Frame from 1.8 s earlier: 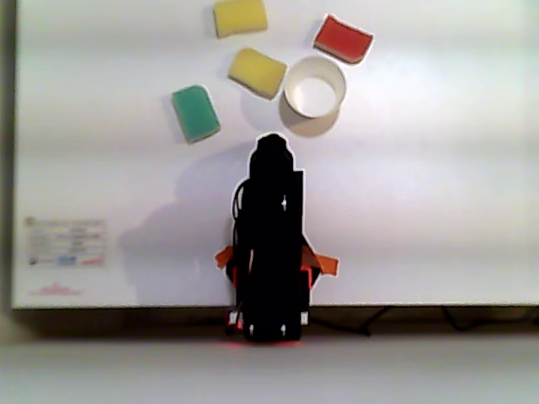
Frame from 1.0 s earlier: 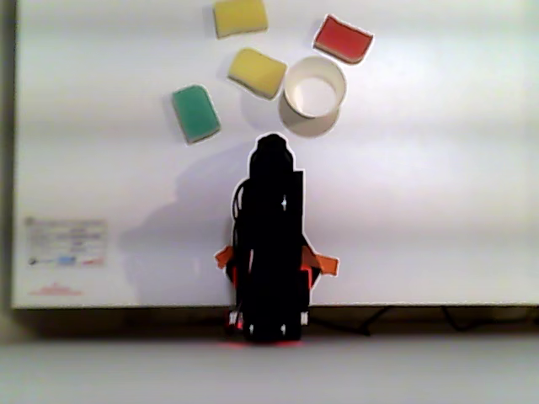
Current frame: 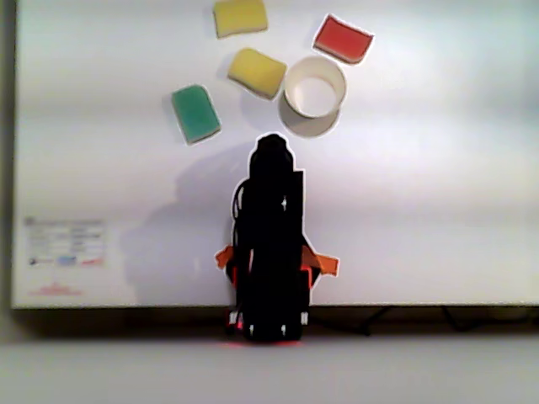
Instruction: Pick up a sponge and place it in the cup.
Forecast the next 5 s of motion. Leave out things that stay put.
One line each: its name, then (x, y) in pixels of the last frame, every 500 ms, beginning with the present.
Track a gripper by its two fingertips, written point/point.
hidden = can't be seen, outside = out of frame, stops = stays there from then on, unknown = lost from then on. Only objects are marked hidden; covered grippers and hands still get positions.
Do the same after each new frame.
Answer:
black robot gripper: (271, 135)/(271, 140) (270, 135)/(270, 140) (265, 141)/(265, 146) (261, 104)/(262, 119) (257, 67)/(260, 93) (256, 50)/(259, 87) (259, 49)/(261, 93) (260, 59)/(262, 89) (255, 52)/(256, 74) (267, 38)/(267, 60) (307, 53)/(302, 75)

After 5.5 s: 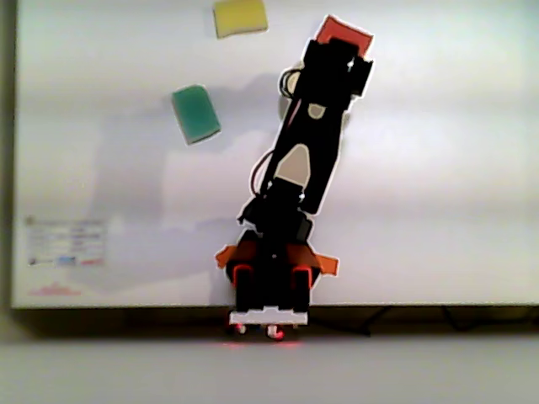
black robot gripper: (323, 76)/(317, 98) (308, 61)/(302, 89) (294, 46)/(288, 79) (280, 72)/(276, 105) (269, 120)/(269, 148) (271, 137)/(271, 150) (271, 136)/(271, 142) stops

